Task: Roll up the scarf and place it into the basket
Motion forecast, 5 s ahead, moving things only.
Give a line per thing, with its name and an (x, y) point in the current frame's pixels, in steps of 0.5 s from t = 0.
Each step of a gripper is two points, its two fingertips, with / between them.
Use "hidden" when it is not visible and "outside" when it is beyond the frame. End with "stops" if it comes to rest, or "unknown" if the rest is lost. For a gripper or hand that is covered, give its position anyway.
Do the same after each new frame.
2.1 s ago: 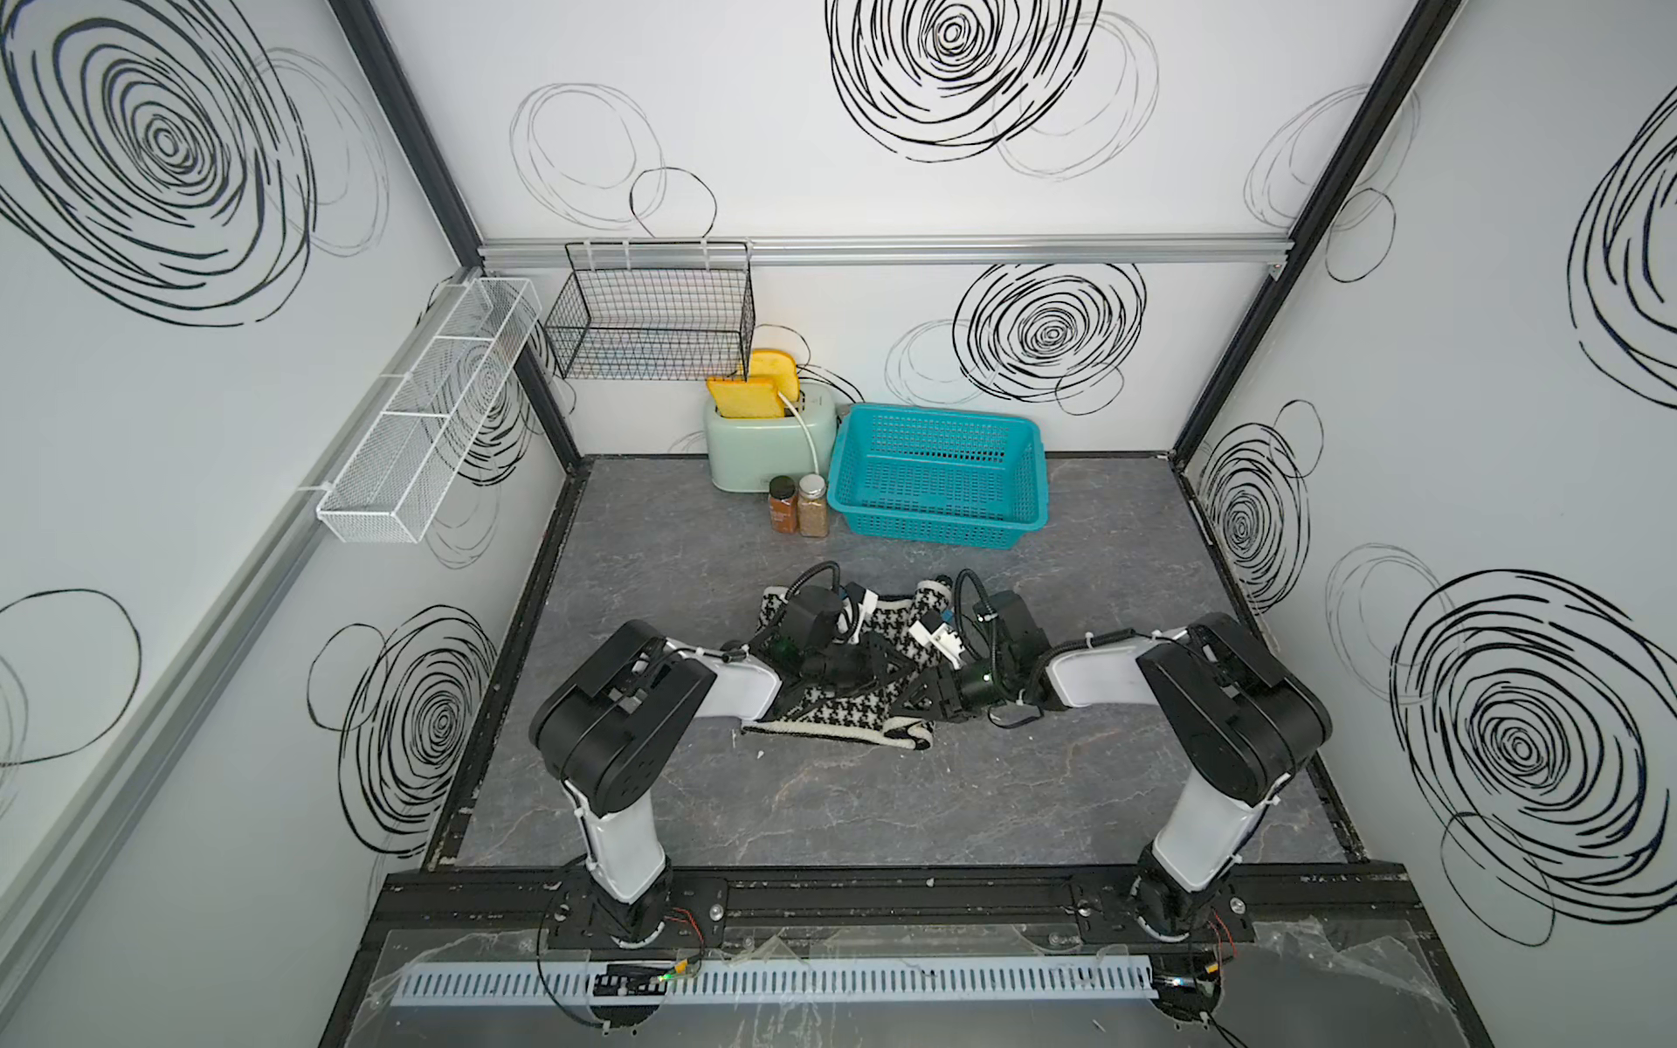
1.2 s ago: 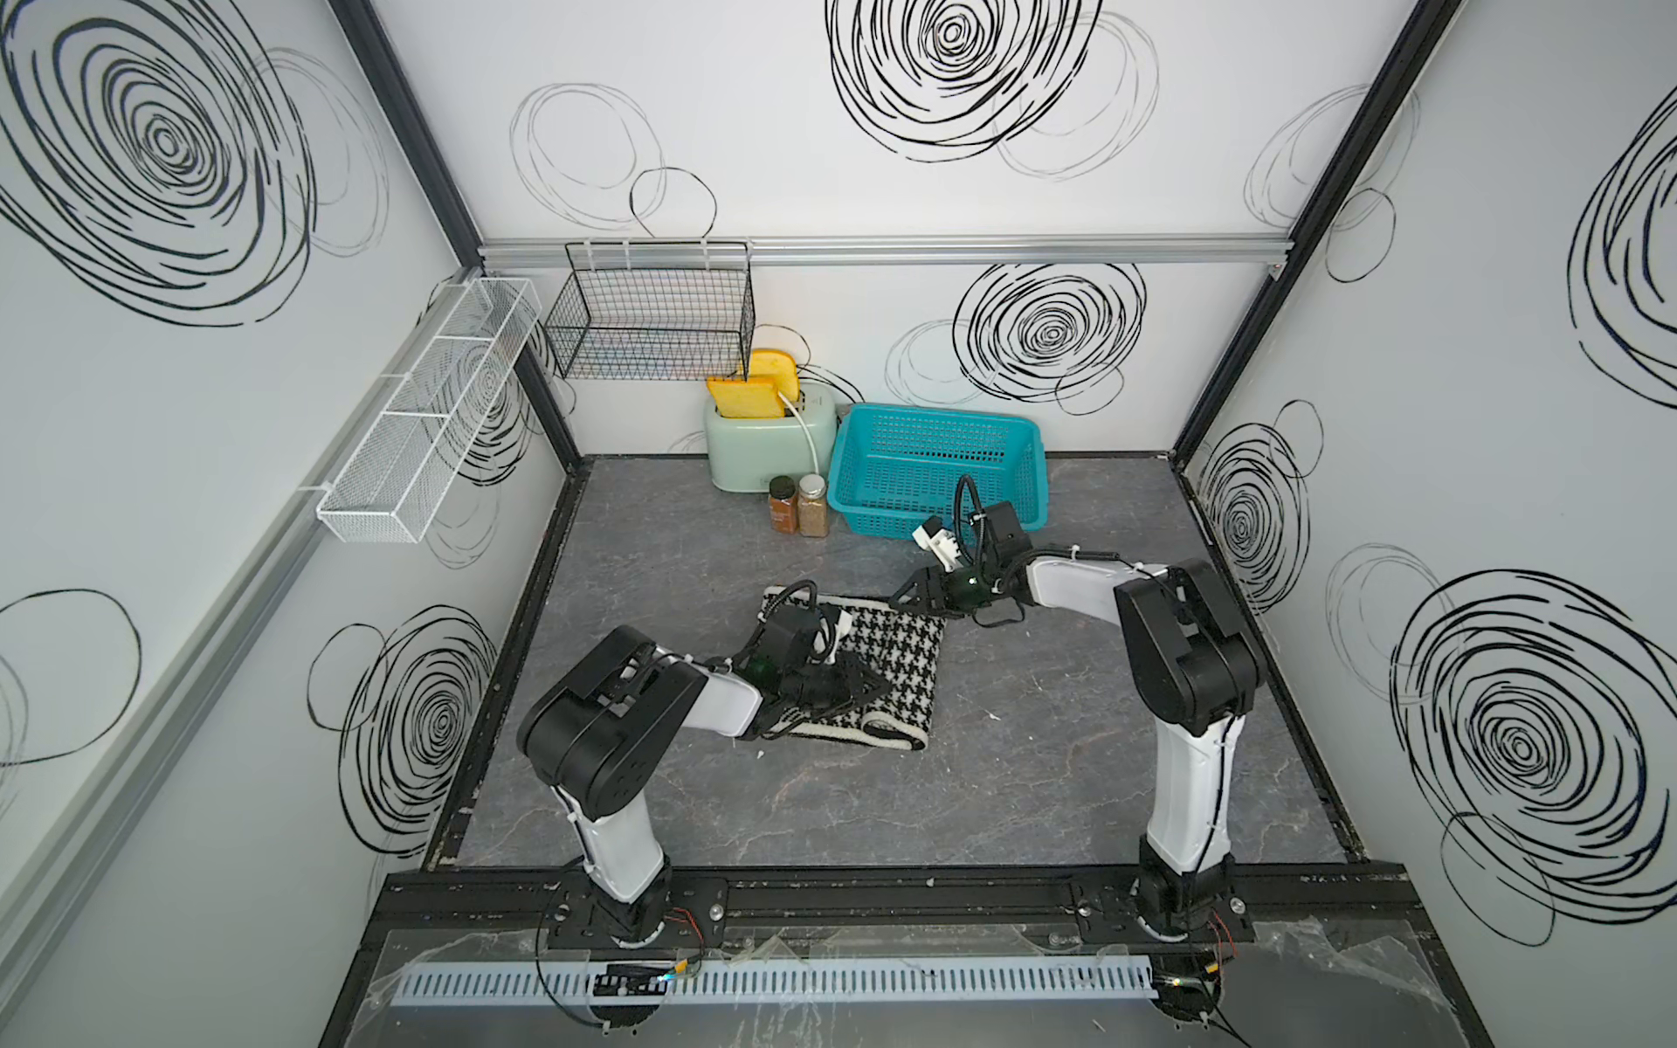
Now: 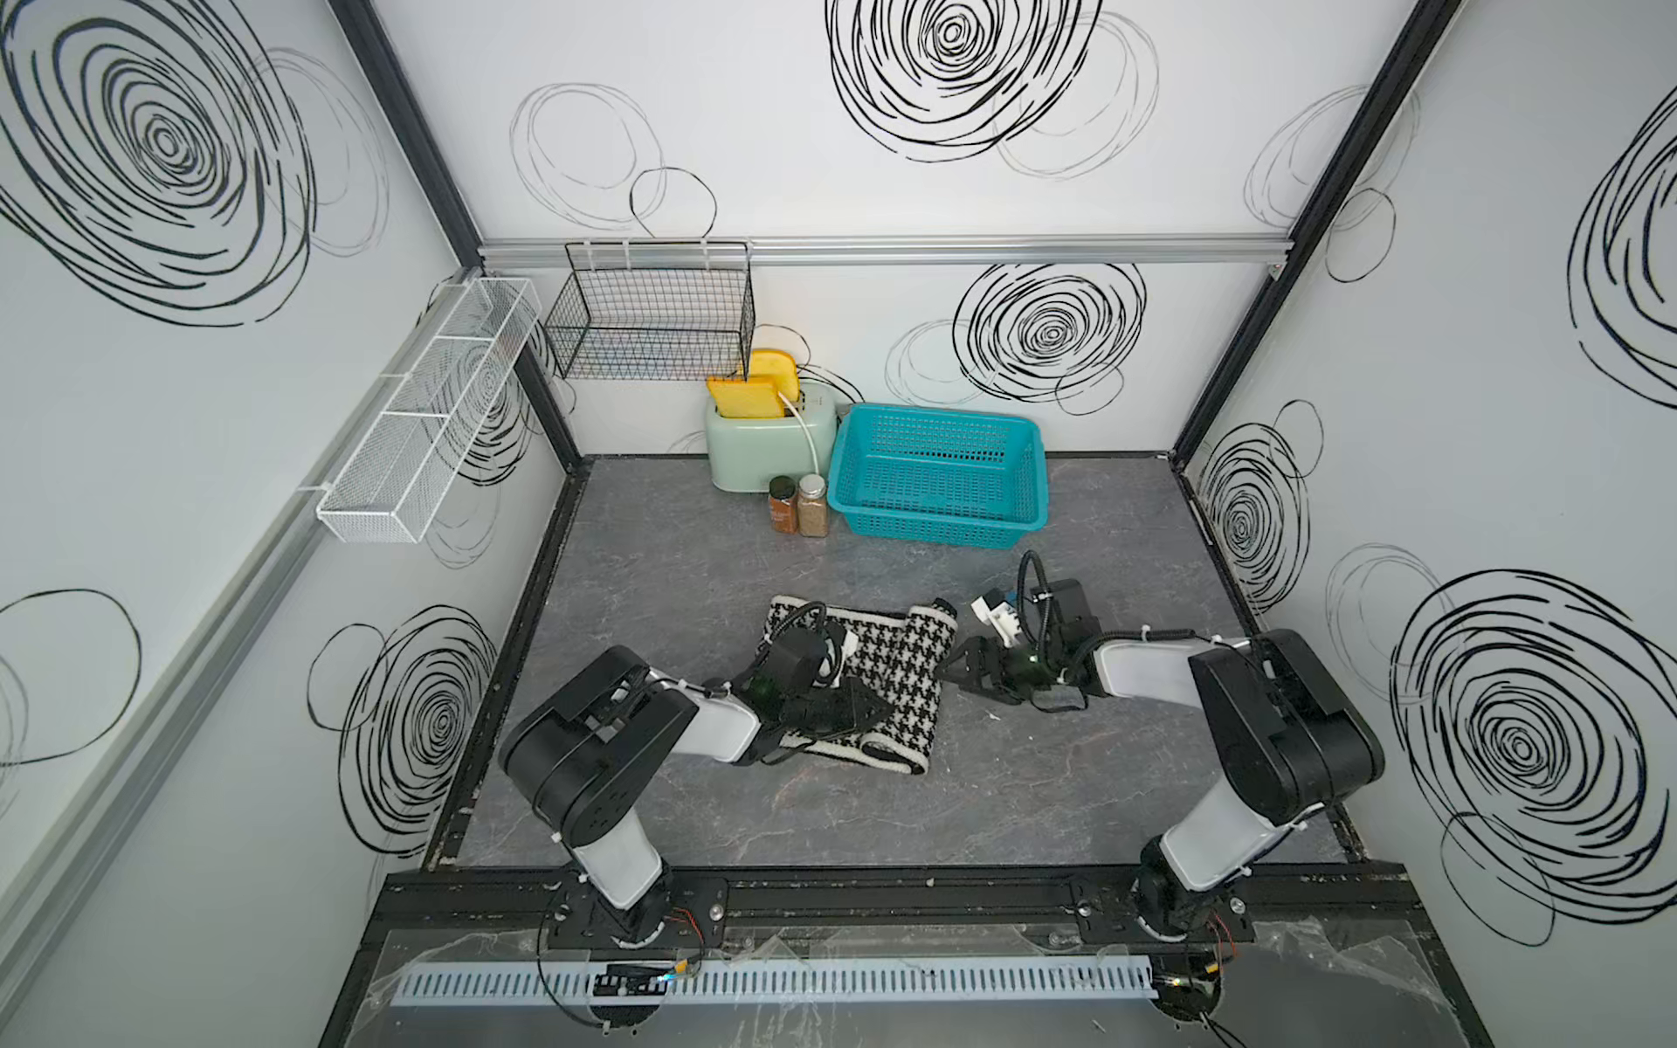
black and white houndstooth scarf: (857, 681) (854, 686) (854, 697) (889, 676) (899, 658) (888, 658) (886, 658) (890, 654) (912, 661) (934, 655) (923, 667)
left gripper: (891, 707)/(886, 720) (894, 713)/(888, 726) (907, 723)/(901, 736) (923, 707)/(920, 720) (886, 686)/(883, 700) (917, 710)/(915, 723) (935, 715)/(933, 728) (944, 707)/(942, 721) (932, 690)/(929, 705) (908, 708)/(905, 722) (913, 724)/(908, 737)
right gripper: (943, 658)/(949, 679) (922, 681)/(928, 700) (928, 686)/(933, 702) (958, 648)/(964, 664) (954, 637)/(964, 652) (930, 634)/(941, 650) (928, 631)/(938, 647) (931, 633)/(942, 649) (950, 637)/(961, 652) (958, 628)/(971, 641) (926, 637)/(939, 650)

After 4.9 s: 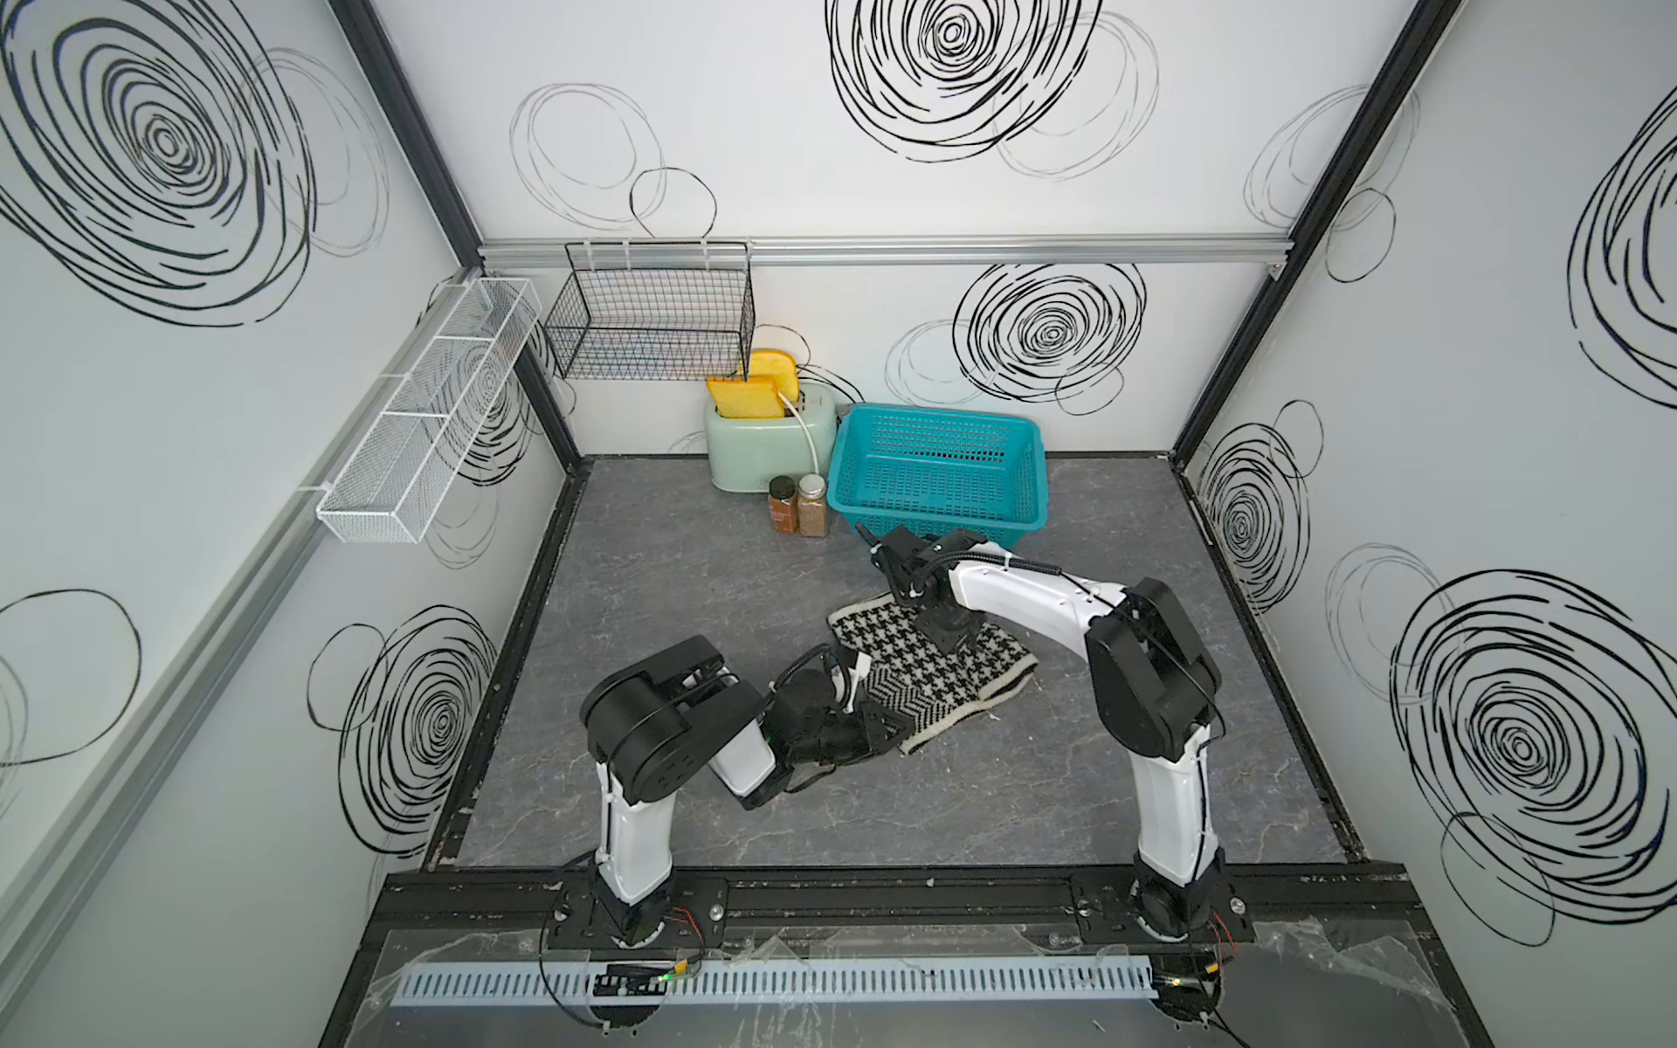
left gripper: (912, 723)/(907, 736) (917, 726)/(912, 739) (912, 723)/(907, 736) (881, 688)/(878, 701) (891, 603)/(891, 618) (916, 629)/(913, 642) (909, 631)/(906, 645) stops
right gripper: (933, 637)/(946, 650) (899, 637)/(912, 650) (899, 663)/(912, 673) (908, 652)/(916, 669) (914, 663)/(922, 681) (923, 666)/(931, 685) (936, 665)/(944, 685) (941, 702)/(949, 718) (951, 621)/(959, 642) (951, 637)/(959, 655) (935, 658)/(943, 673)

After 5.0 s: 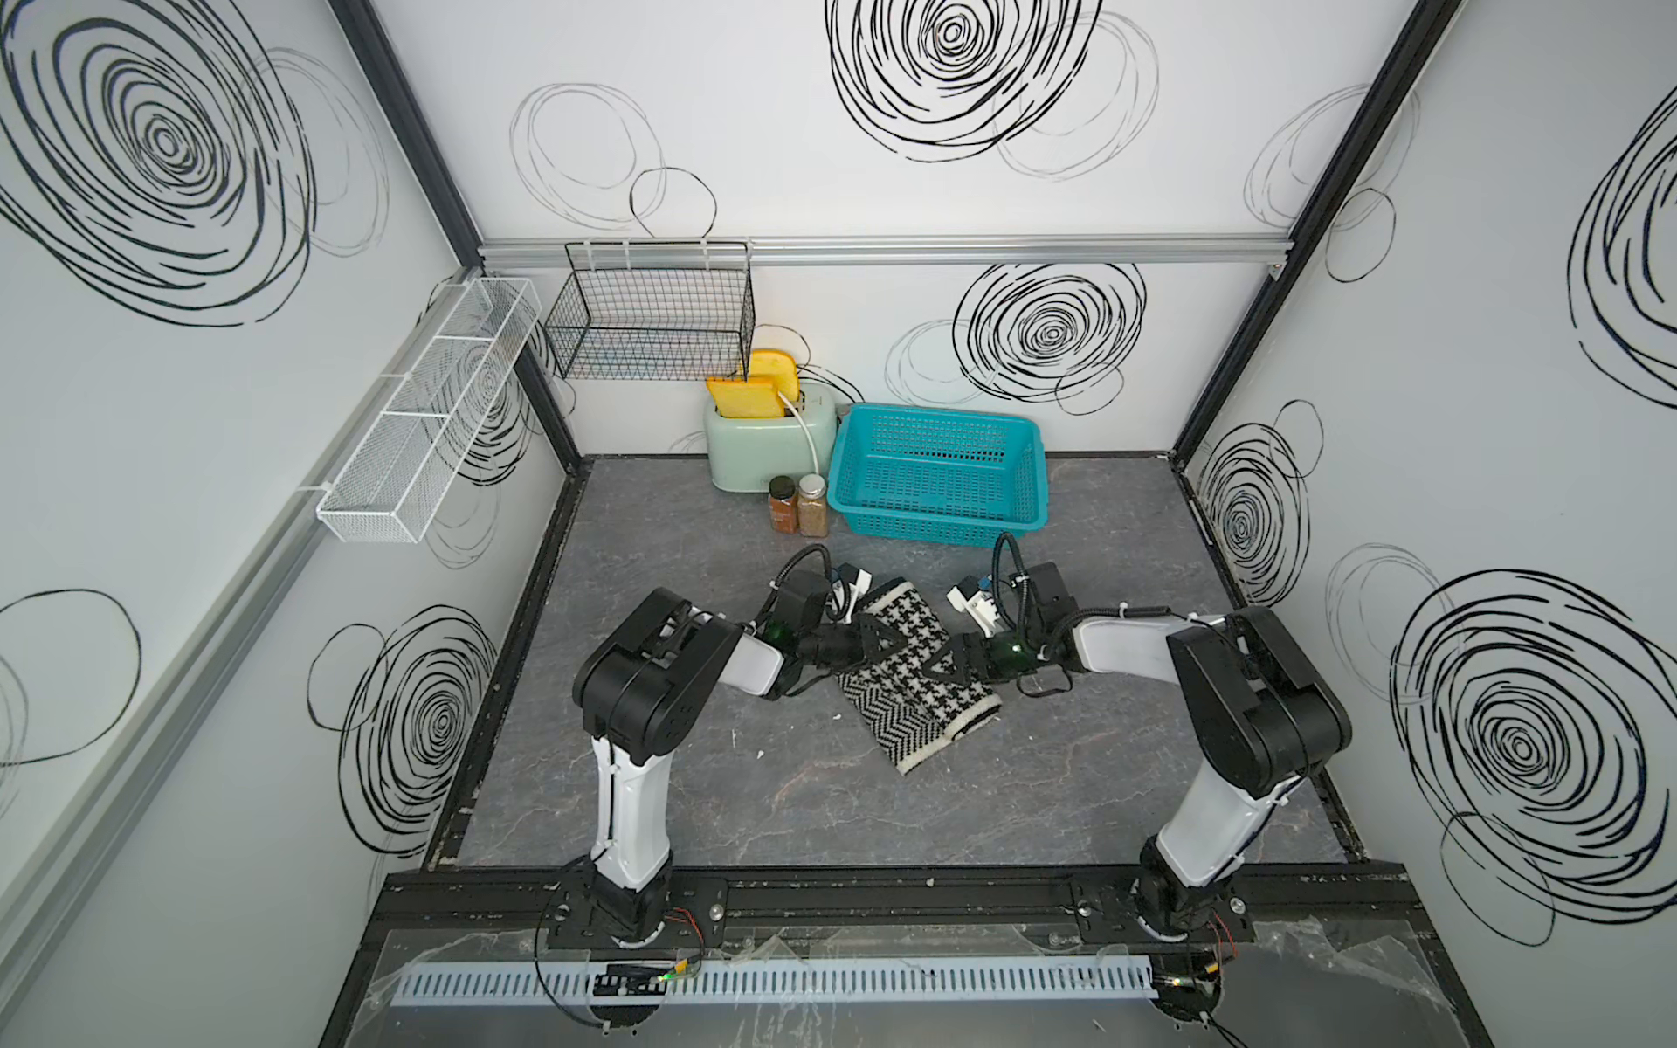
black and white houndstooth scarf: (917, 673) (907, 676) (906, 669) (884, 667) (848, 688) (837, 706) (833, 719) stops
left gripper: (904, 637)/(901, 650) (899, 637)/(896, 650) (853, 612)/(850, 624) (803, 594)/(800, 605) (793, 592)/(791, 603) (818, 620)/(814, 633) (840, 652)/(835, 668) (824, 672)/(819, 688) stops
right gripper: (935, 658)/(943, 673) (943, 660)/(951, 676) (914, 661)/(925, 672) (842, 663)/(856, 656) (808, 715)/(826, 714) (790, 734)/(808, 732) (779, 743)/(797, 740) (792, 751)/(811, 750) (839, 751)/(856, 757) (844, 705)/(854, 731) (836, 762)/(846, 783)

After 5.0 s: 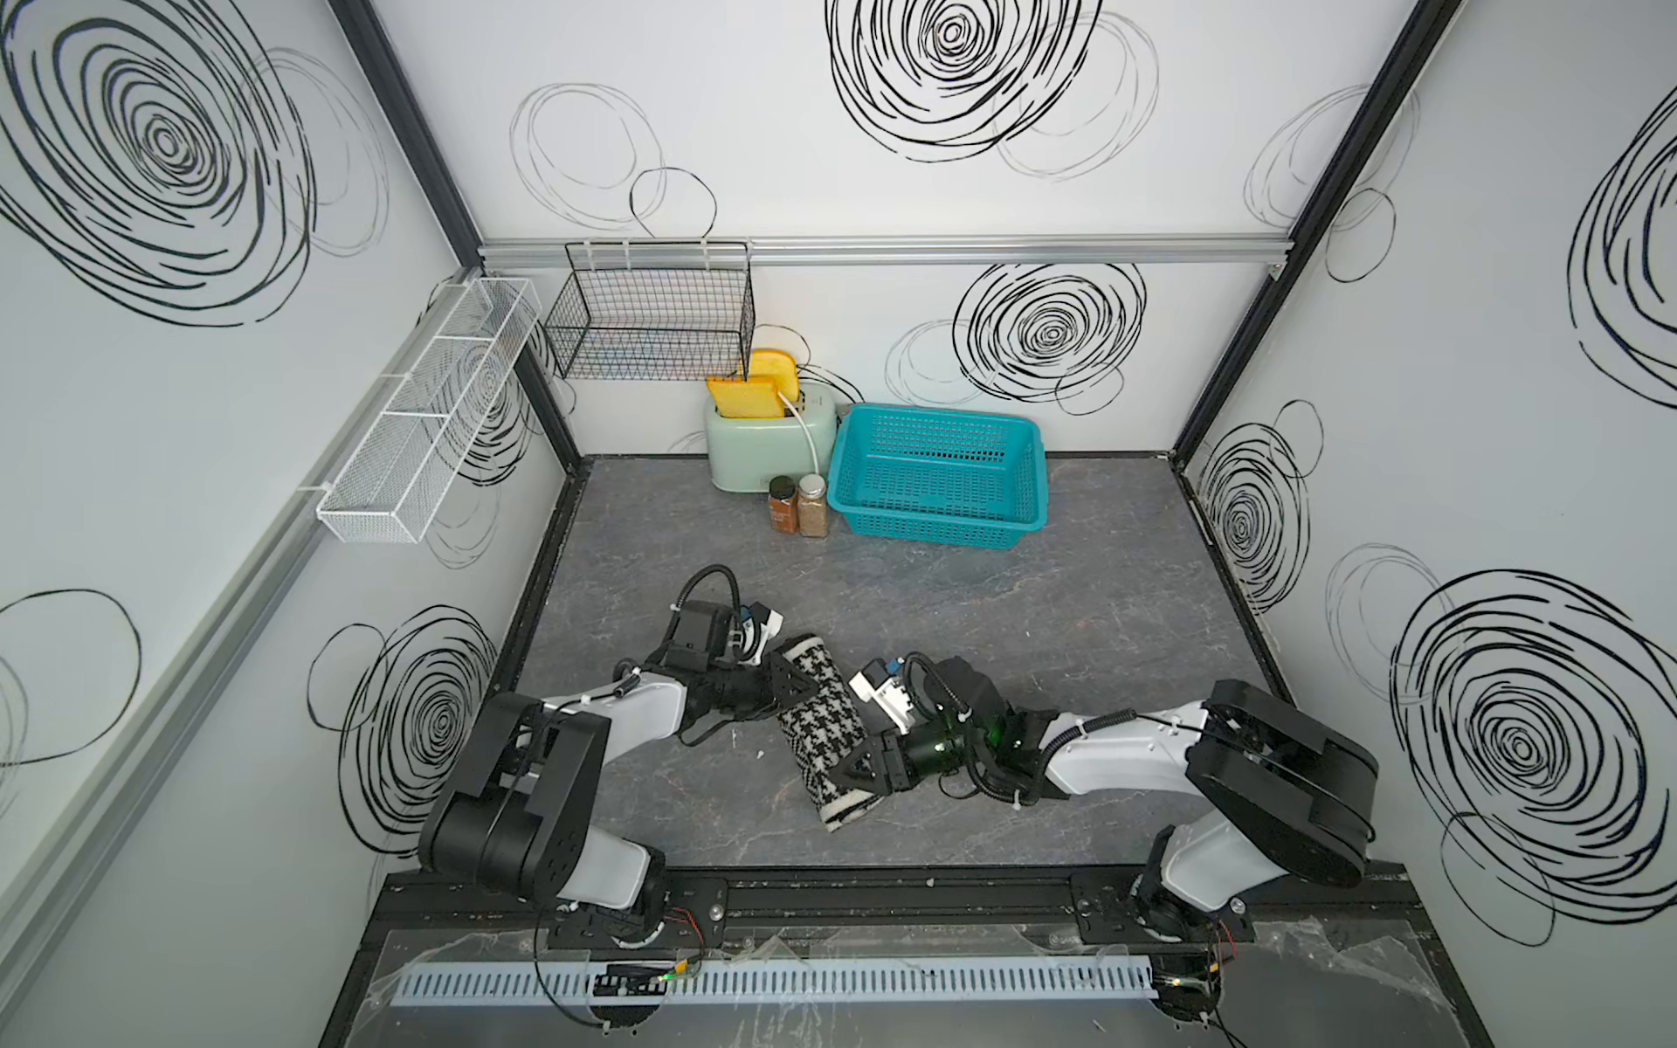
black and white houndstooth scarf: (831, 728) (831, 728) (833, 731) (830, 731) (826, 729) (830, 728) (831, 726) (834, 693) (849, 615) (901, 474) (896, 422)
left gripper: (815, 681)/(810, 697) (815, 681)/(810, 697) (815, 681)/(810, 697) (797, 666)/(798, 689) (797, 705)/(803, 728) (813, 713)/(819, 734) (818, 713)/(823, 734) (821, 678)/(823, 698) (836, 600)/(836, 618) (896, 464)/(893, 482) (891, 414)/(888, 432)
right gripper: (836, 762)/(846, 783) (807, 700)/(815, 718) (828, 749)/(838, 770) (825, 749)/(836, 770) (825, 749)/(836, 770) (825, 749)/(836, 770) (825, 749)/(836, 770) (854, 715)/(867, 740) (909, 637)/(930, 668) (1009, 563)/(1022, 597) (1022, 514)/(1022, 537)

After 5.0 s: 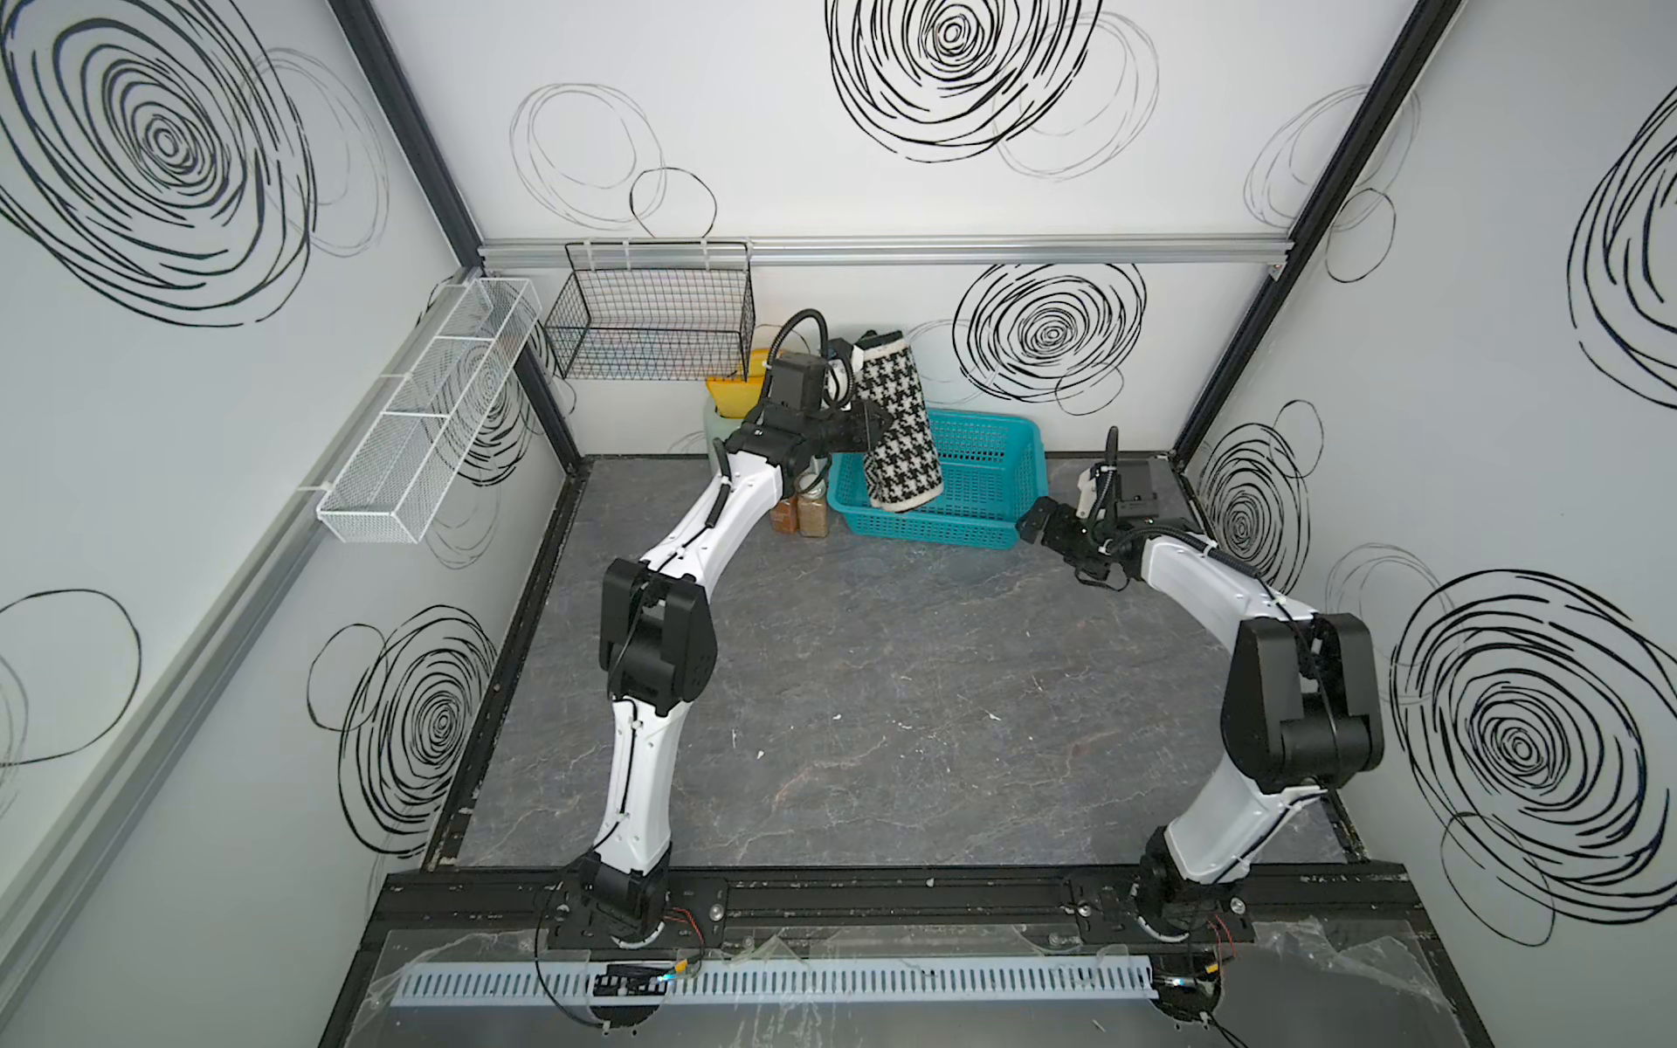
black and white houndstooth scarf: (896, 422) (896, 428) (898, 449) (904, 492) (909, 534) (902, 555) (894, 565) (892, 569) (896, 570) (899, 571) (907, 562)
teal plastic basket: (938, 474) (938, 476) (942, 490) (953, 523) (964, 555) (967, 570) (966, 577) (965, 578) (966, 577) stops
left gripper: (891, 414)/(888, 432) (889, 424)/(887, 442) (894, 444)/(890, 462) (907, 479)/(902, 495) (920, 514)/(914, 529) (915, 534)/(909, 550) (911, 543)/(903, 559) (913, 543)/(904, 560) (921, 539)/(911, 557) stops
right gripper: (1022, 514)/(1022, 537) (1024, 509)/(1025, 529) (1030, 521)/(1033, 539) (1044, 559)/(1047, 576) (1059, 597)/(1061, 613) (1060, 616)/(1062, 631) (1060, 624)/(1063, 639) (1059, 623)/(1062, 638) (1060, 620)/(1062, 636) stops

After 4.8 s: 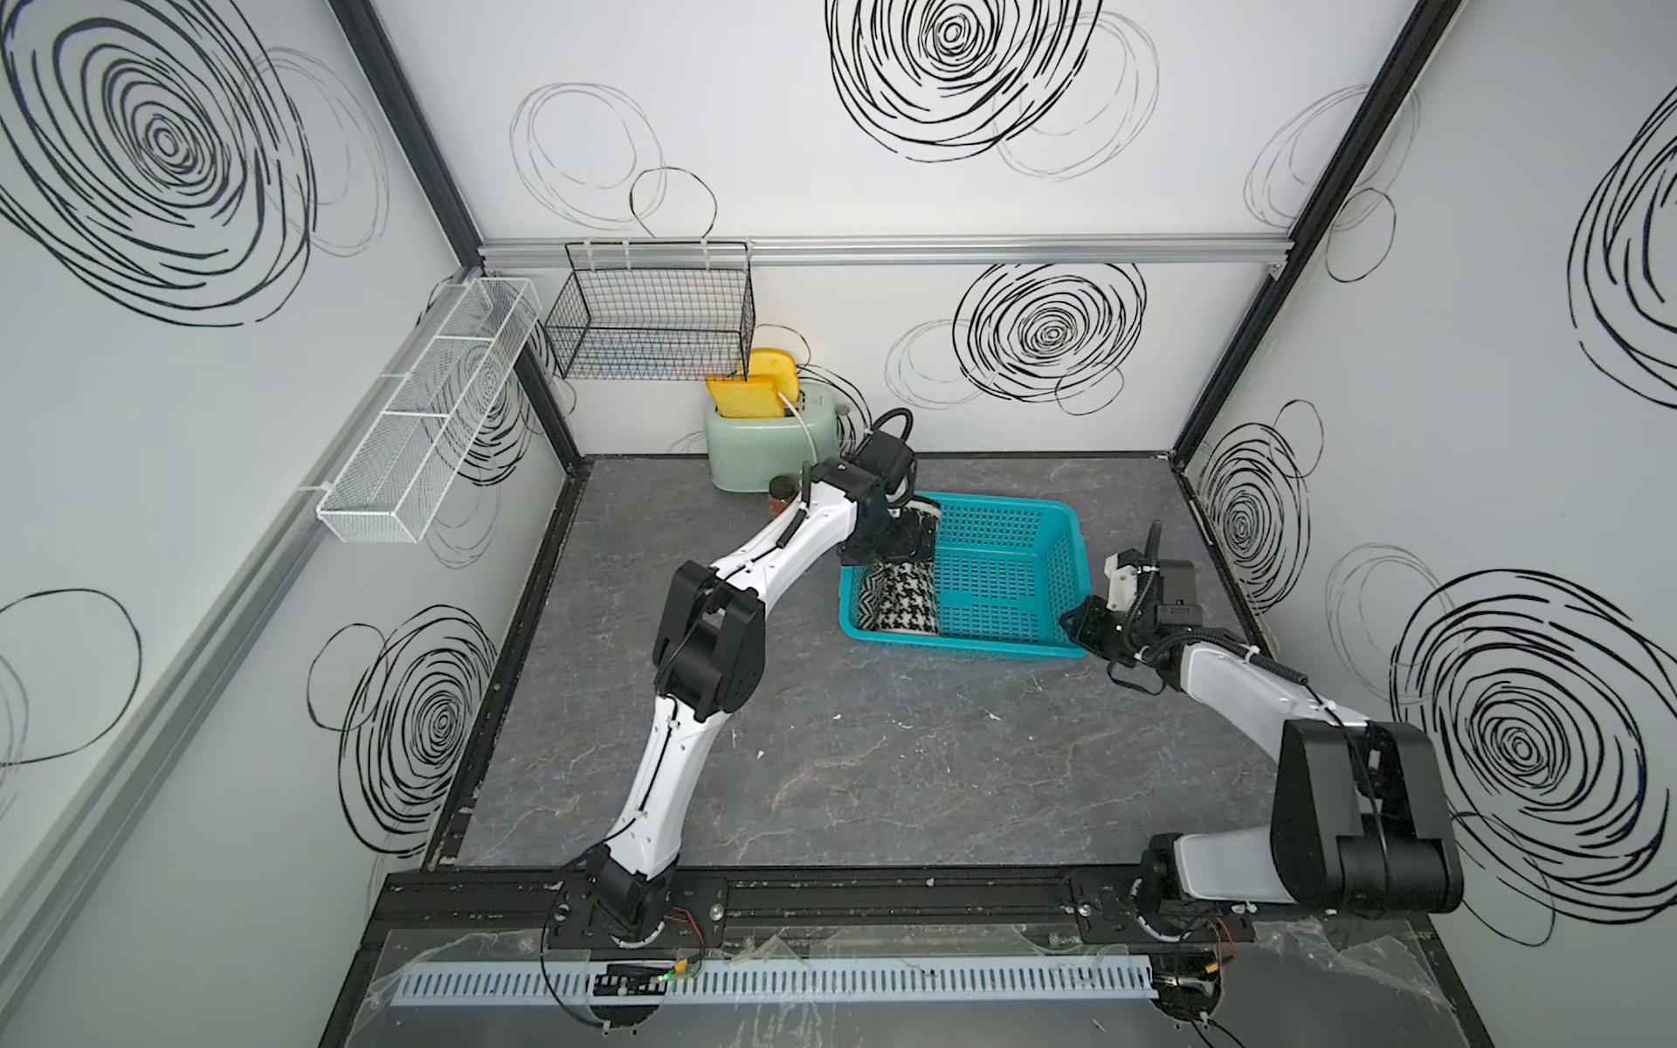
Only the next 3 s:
black and white houndstooth scarf: (901, 571) (914, 548) (907, 503) (902, 480) stops
teal plastic basket: (967, 574) (983, 555) (973, 511) (965, 488) stops
left gripper: (935, 532)/(922, 553) (922, 542)/(914, 561) (962, 576)/(958, 594) (938, 574)/(934, 592) (874, 555)/(869, 575) (814, 565)/(814, 593) (755, 575)/(759, 611)
right gripper: (1061, 616)/(1064, 631) (1072, 603)/(1074, 618) (1061, 550)/(1063, 564) (1046, 517)/(1048, 531) (1036, 508)/(1039, 526) (1054, 545)/(1060, 577) (1072, 582)/(1082, 627)

